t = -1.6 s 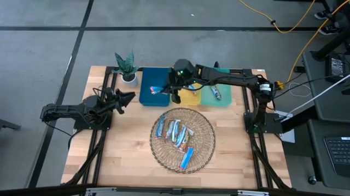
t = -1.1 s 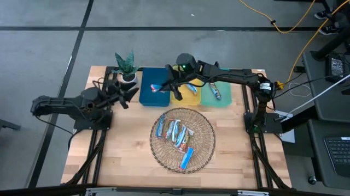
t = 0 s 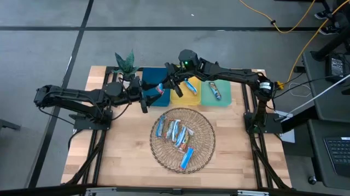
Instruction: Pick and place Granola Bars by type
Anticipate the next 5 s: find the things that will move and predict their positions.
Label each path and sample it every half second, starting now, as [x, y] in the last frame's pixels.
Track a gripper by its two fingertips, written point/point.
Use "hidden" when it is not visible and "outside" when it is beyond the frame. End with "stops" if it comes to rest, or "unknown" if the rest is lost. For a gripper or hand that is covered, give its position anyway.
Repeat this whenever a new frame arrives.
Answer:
blue and red wrapped granola bar: [160, 89] [159, 88] [159, 88] [159, 89] [157, 90] [151, 84] [150, 75] [156, 74] [158, 82] [158, 89] [158, 92]
robot's left gripper: [159, 85]/[162, 94] [160, 86]/[161, 91] [160, 88]/[161, 88] [161, 90]/[161, 90] [160, 90]/[161, 90] [152, 81]/[152, 82] [150, 72]/[150, 72] [158, 72]/[158, 72] [161, 82]/[162, 82] [161, 88]/[162, 88] [160, 89]/[161, 90]
robot's right gripper: [157, 87]/[157, 86] [157, 90]/[156, 88] [158, 91]/[157, 89] [159, 93]/[156, 87] [168, 94]/[165, 86] [189, 92]/[190, 85] [196, 91]/[197, 83] [205, 97]/[207, 89] [208, 97]/[210, 89] stops

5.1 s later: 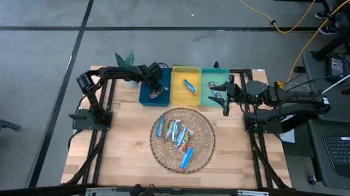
robot's left gripper: [160, 89]/[161, 90] [161, 84]/[164, 88] [155, 94]/[158, 98] [152, 110]/[153, 116] [150, 117]/[152, 122] [160, 123]/[163, 127] [163, 127]/[166, 130] [165, 128]/[168, 130] [159, 127]/[162, 129] [158, 122]/[163, 126] [158, 122]/[164, 127]

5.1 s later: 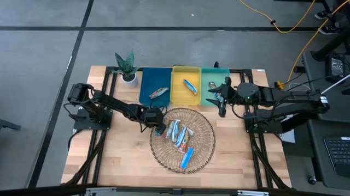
blue and silver wrapped granola bar: [161, 126] [164, 125] [166, 124] [173, 118] [185, 105] [185, 96] [186, 93] [187, 93] [188, 94] stops
robot's left gripper: [157, 124]/[163, 128] [159, 125]/[161, 126] [165, 124]/[166, 124] [175, 119]/[176, 120] [185, 106]/[186, 106] [185, 96]/[185, 97] [185, 92]/[185, 93] [185, 92]/[185, 93] [188, 93]/[188, 94] [188, 94]/[188, 95] [183, 94]/[184, 100]
robot's right gripper: [206, 99]/[208, 92] [206, 99]/[208, 92] [206, 99]/[208, 92] [206, 99]/[208, 92] [205, 98]/[207, 91] [202, 99]/[202, 88] [193, 96]/[193, 83] [188, 96]/[188, 83] [188, 94]/[188, 84] [188, 92]/[188, 89] [188, 92]/[188, 89]

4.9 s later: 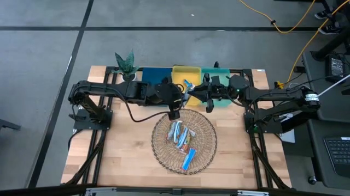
blue and silver wrapped granola bar: [188, 95] [199, 92] [215, 86] [232, 76] [234, 76] hidden hidden [220, 83] stops
robot's left gripper: [185, 94]/[186, 99] [179, 93]/[181, 101] [178, 94]/[181, 102] [179, 94]/[182, 101] [181, 93]/[184, 101] [181, 93]/[183, 101] [181, 96]/[184, 103] [180, 96]/[183, 103] [180, 96]/[183, 103] [176, 93]/[180, 100] [171, 92]/[175, 99]
robot's right gripper: [188, 92]/[188, 90] [196, 90]/[196, 88] [217, 83]/[218, 81] [233, 73]/[234, 71] [233, 75]/[235, 73] [225, 74]/[227, 72] [219, 74]/[220, 72] [218, 77]/[219, 76] [216, 80]/[218, 79] [217, 80]/[218, 79] [216, 80]/[222, 75]

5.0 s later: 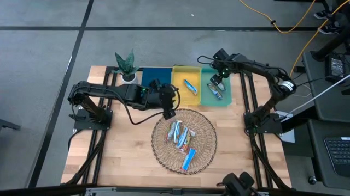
blue, silver and red wrapped granola bar: [171, 130] [171, 130] [171, 130] [171, 130] [171, 130] [171, 130] [171, 130] [171, 130] [171, 128] [167, 118] [157, 105]
robot's left gripper: [171, 92]/[175, 99] [161, 93]/[164, 100] [161, 108]/[164, 114] [162, 118]/[163, 124] [167, 122]/[169, 130] [168, 124]/[172, 133] [168, 127]/[173, 134] [169, 129]/[171, 132] [171, 131]/[172, 131] [169, 116]/[169, 117] [159, 105]/[160, 106]
robot's right gripper: [216, 80]/[222, 75] [212, 79]/[217, 73] [211, 95]/[214, 87] [203, 119]/[205, 111] [204, 121]/[205, 112] [205, 126]/[205, 116] stops

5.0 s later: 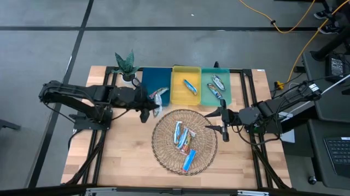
blue, silver and red wrapped granola bar: [157, 105] [155, 97] [154, 82] [156, 73] [157, 76] [157, 81] [157, 82] [157, 82] hidden [157, 82] [157, 82]
robot's left gripper: [159, 105]/[160, 106] [159, 100]/[159, 101] [153, 78]/[154, 79] [157, 72]/[158, 73] [159, 76]/[160, 77] [160, 80]/[160, 81] [158, 81]/[159, 82] [161, 77]/[163, 81] [171, 85]/[172, 91] [174, 110]/[175, 116] [174, 124]/[177, 130]
robot's right gripper: [205, 126]/[205, 117] [203, 123]/[203, 113] [202, 120]/[202, 111] stops

